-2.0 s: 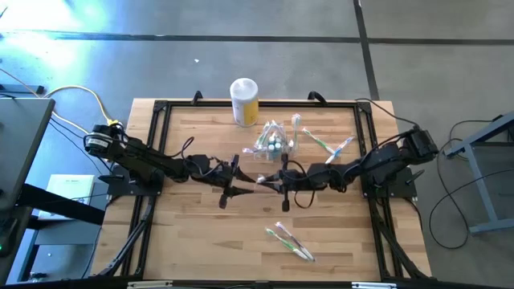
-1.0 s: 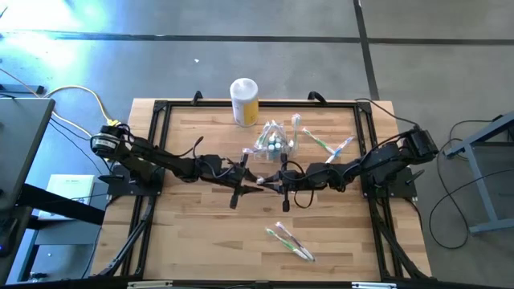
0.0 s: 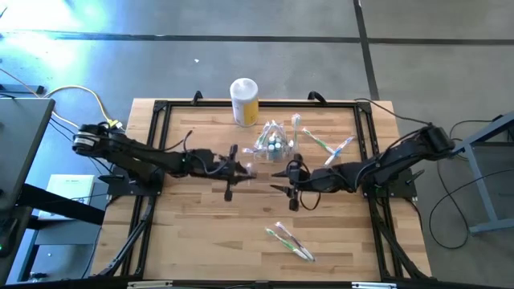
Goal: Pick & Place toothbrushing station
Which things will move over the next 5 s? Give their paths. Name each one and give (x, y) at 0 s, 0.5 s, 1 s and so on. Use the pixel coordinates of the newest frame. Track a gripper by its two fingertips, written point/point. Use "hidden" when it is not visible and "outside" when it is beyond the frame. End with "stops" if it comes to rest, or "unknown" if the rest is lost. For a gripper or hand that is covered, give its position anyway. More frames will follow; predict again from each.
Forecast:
wrapped purple toothbrush: (249, 173) (250, 149) (252, 139) (255, 136) (257, 138) (258, 141) (261, 141) (264, 143) (263, 144) (259, 142) (258, 141)
robot's left gripper: (258, 175)/(258, 176) (257, 145)/(257, 145) (259, 135)/(259, 136) (260, 133)/(260, 134) (262, 136)/(262, 137) (261, 139)/(262, 139) (266, 139)/(266, 139) (268, 142)/(268, 143) (267, 142)/(268, 146) (267, 136)/(269, 145) (264, 131)/(266, 140)

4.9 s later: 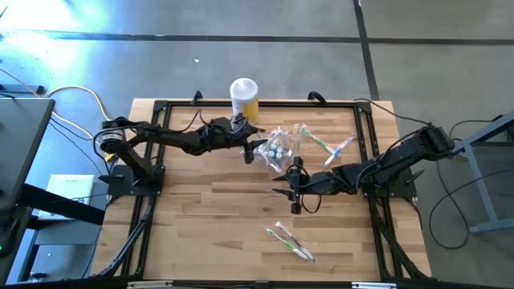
wrapped green toothbrush: (287, 244) (287, 244) (287, 244) (287, 244) (287, 244) (287, 244) (288, 244) (291, 239) (277, 239) (268, 223) (263, 201)
wrapped purple toothbrush: (295, 241) (295, 241) (295, 241) (295, 241) (295, 241) (295, 241) (295, 241) (306, 223) (317, 198) (320, 193) (320, 193)
robot's left gripper: (266, 132)/(268, 140) (254, 145)/(254, 156) (247, 209)/(242, 219) (257, 220)/(251, 228) (263, 216)/(258, 225) (273, 228)/(268, 237) (275, 226)/(272, 235) (277, 233)/(276, 235) (266, 236)/(265, 238) (254, 222)/(253, 225) (250, 198)/(250, 200)
robot's right gripper: (272, 189)/(273, 180) (273, 189)/(274, 181) (272, 189)/(273, 180) (272, 189)/(273, 181) (274, 199)/(273, 191) (280, 215)/(278, 207) (288, 227)/(285, 218) (290, 229)/(287, 221) (291, 228)/(287, 220) (294, 232)/(290, 224) (296, 235)/(293, 227)

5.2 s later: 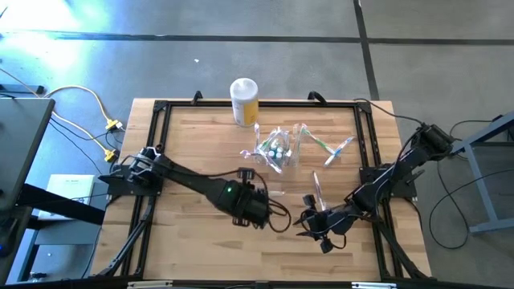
wrapped green toothbrush: (261, 192) hidden hidden hidden hidden hidden hidden hidden hidden hidden (277, 149)
robot's left gripper: (251, 191)/(251, 193) (249, 175)/(248, 177) (250, 155)/(249, 157) (244, 149)/(243, 151) (244, 147)/(243, 149) (245, 147)/(244, 149) (249, 145)/(248, 147) (251, 145)/(249, 148) (258, 145)/(253, 150) (271, 139)/(263, 146) (252, 156)/(248, 168)
robot's right gripper: (296, 234)/(294, 226) (300, 236)/(299, 227) (305, 238)/(304, 229) (307, 238)/(307, 229) stops

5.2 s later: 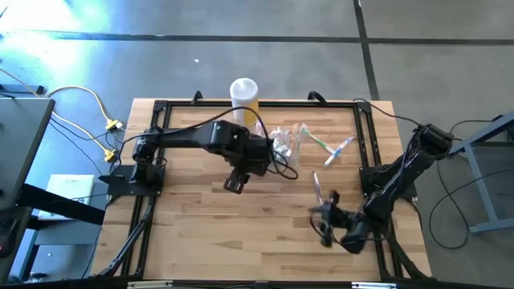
wrapped blue toothbrush: (339, 151) (339, 151) (339, 151) (338, 151) (341, 156) (345, 152) (340, 156) (320, 155) (314, 154) (311, 153) (306, 150)
wrapped green toothbrush: (320, 142) (320, 142) (320, 142) (320, 142) (322, 143) hidden (332, 138) stops
robot's left gripper: (253, 165)/(249, 176) (227, 164)/(225, 174) (232, 151)/(232, 162) (236, 151)/(236, 161) (241, 147)/(240, 158) (246, 146)/(245, 157) (252, 154)/(250, 164) (252, 158)/(251, 168) (257, 172)/(255, 183) (257, 156)/(258, 166) (260, 144)/(261, 155)
robot's right gripper: (306, 220)/(308, 212) (333, 181)/(339, 178) (337, 155)/(344, 155) (338, 151)/(345, 153) (339, 154)/(346, 155) (346, 148)/(347, 148) (343, 149)/(344, 149) (322, 154)/(322, 154) (311, 149)/(311, 148) (308, 148)/(309, 148) (306, 146)/(306, 146)

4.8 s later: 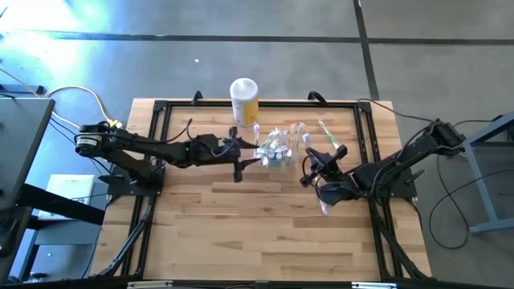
wrapped blue toothbrush: (310, 153) (301, 147) (295, 144) stops
robot's left gripper: (260, 148)/(261, 158) (248, 138)/(250, 149) (232, 141)/(234, 151) (227, 151)/(231, 160) (220, 166)/(224, 175) (223, 172)/(227, 180) (224, 169)/(230, 178) (238, 167)/(243, 179) (250, 164)/(255, 176) (250, 163)/(254, 170) (257, 165)/(257, 166)
robot's right gripper: (307, 148)/(307, 148) (299, 145)/(299, 145) (290, 142)/(290, 142) (292, 144)/(293, 144) (291, 151)/(291, 150) (290, 155)/(293, 151) (290, 163)/(298, 151) (291, 166)/(300, 155) (292, 169)/(300, 157) stops

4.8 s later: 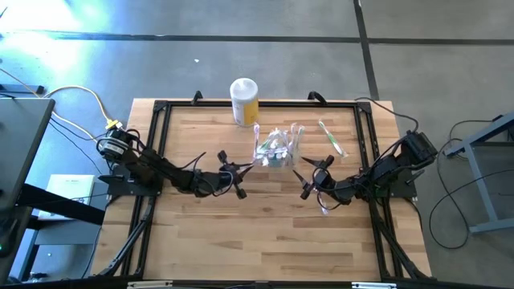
wrapped purple toothbrush: (252, 162) (256, 156) (259, 150) (261, 146) (259, 150) (257, 154) stops
robot's left gripper: (253, 166)/(253, 167) (262, 160)/(262, 161) (263, 148)/(263, 149) (262, 147)/(263, 149) (263, 143)/(266, 150) (271, 133)/(274, 143) (258, 150)/(261, 161) (236, 174)/(239, 185) (231, 178)/(234, 189) stops
robot's right gripper: (293, 170)/(301, 158) (294, 171)/(302, 160) (295, 172)/(303, 161) (295, 172)/(303, 160) (295, 172)/(303, 160) (296, 172)/(305, 161) (313, 181)/(322, 169) (324, 199)/(331, 184) (313, 202)/(320, 184) (292, 192)/(297, 179) (323, 194)/(332, 185)

